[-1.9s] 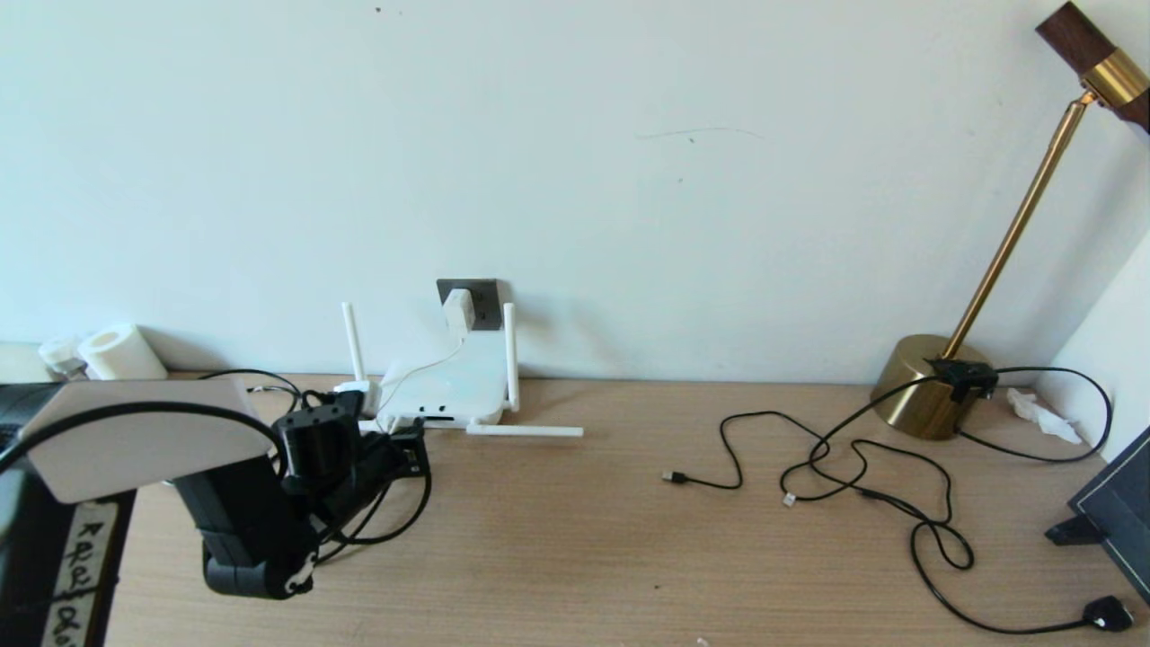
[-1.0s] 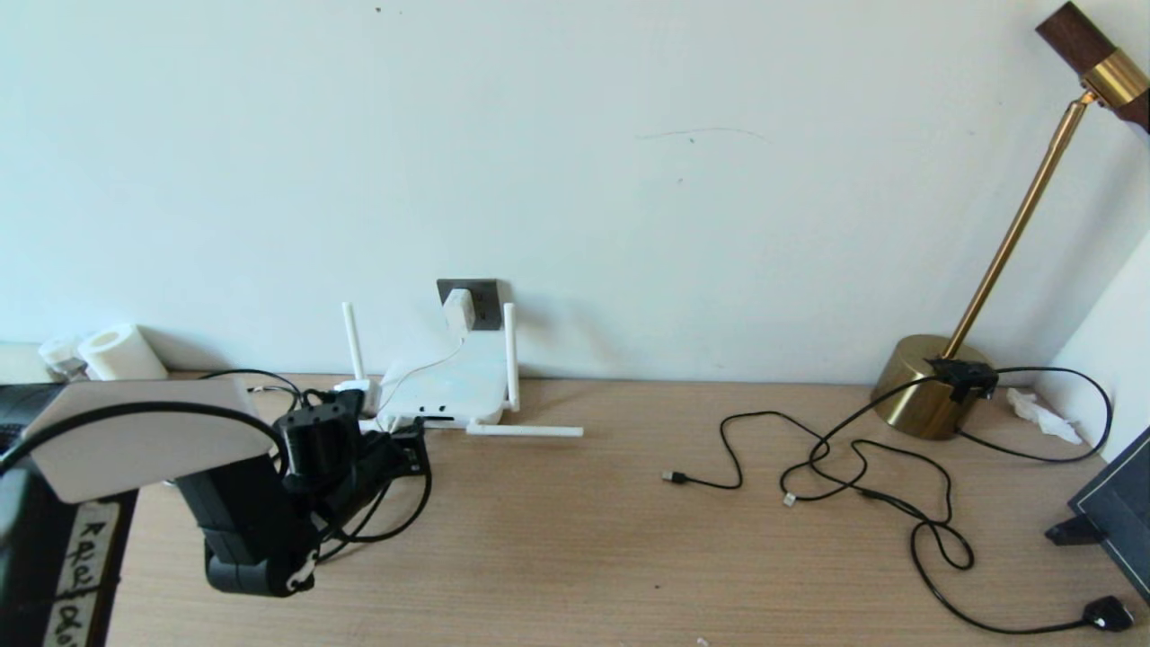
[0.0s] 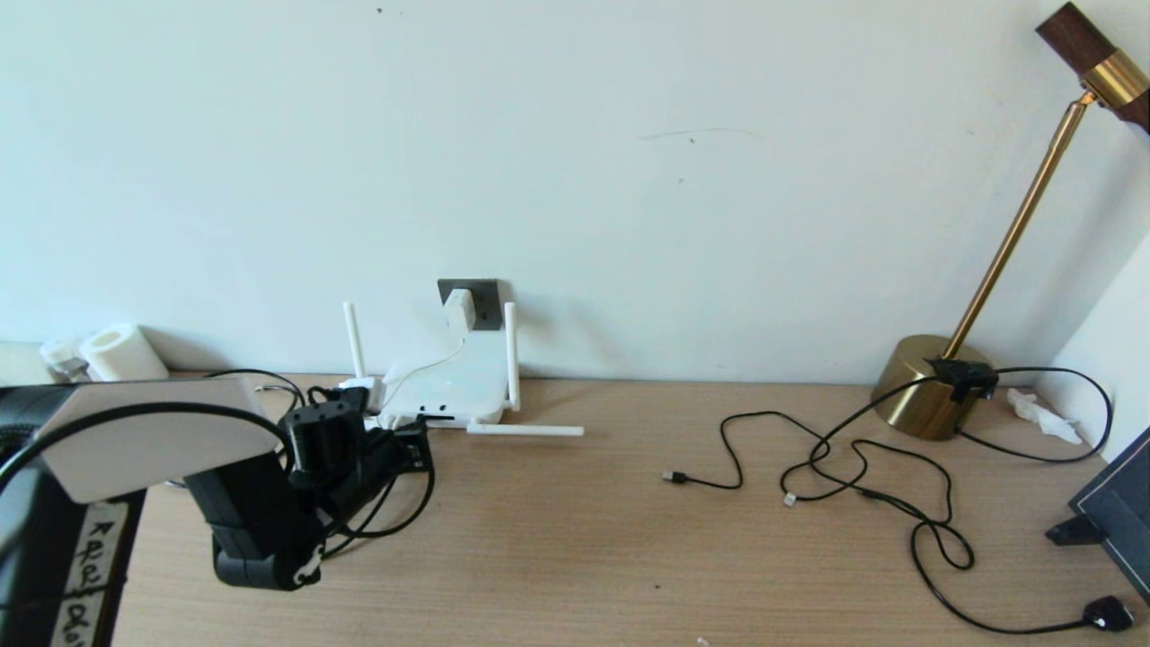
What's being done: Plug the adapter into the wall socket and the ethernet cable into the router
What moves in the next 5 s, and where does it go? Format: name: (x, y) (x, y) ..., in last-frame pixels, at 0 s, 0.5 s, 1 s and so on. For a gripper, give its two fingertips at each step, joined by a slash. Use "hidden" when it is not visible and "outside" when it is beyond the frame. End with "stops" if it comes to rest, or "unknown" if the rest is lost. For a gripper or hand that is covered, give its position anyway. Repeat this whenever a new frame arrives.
robot's left gripper: (424, 415)/(429, 415) (424, 415)/(429, 415) (423, 414)/(428, 414) (414, 402)/(436, 402) (398, 417)/(449, 419) (375, 349)/(418, 355) (190, 523)/(194, 525) outside outside stops

